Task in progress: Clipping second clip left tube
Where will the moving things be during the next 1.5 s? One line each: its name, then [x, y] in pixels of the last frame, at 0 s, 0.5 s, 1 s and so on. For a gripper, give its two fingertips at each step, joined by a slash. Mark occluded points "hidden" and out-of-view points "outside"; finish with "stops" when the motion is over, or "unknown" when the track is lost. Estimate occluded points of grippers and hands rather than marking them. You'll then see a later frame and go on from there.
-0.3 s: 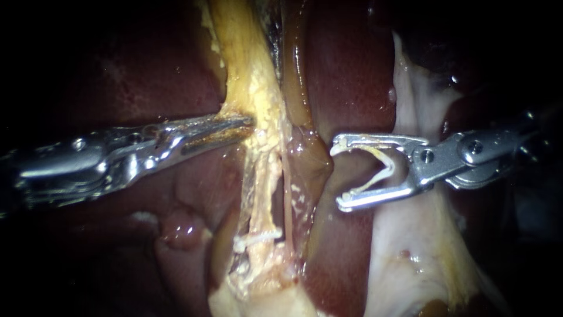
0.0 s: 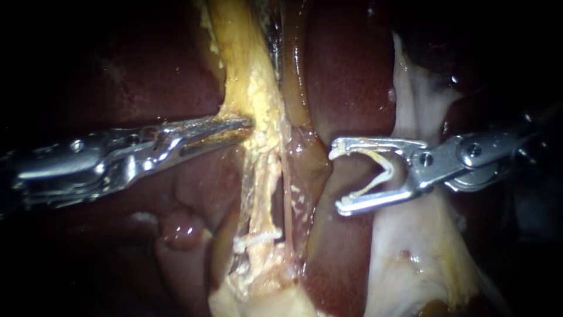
white surgical clip: [367, 174] [298, 222] [277, 231] [256, 240]
yellowish duct tissue: [253, 145] [229, 141] stops
left gripper: [252, 122]/[252, 133] [215, 112]/[214, 127] stops
right gripper: [333, 145]/[338, 209] [268, 198]/[271, 250] [251, 208]/[249, 260] [233, 218]/[227, 270]

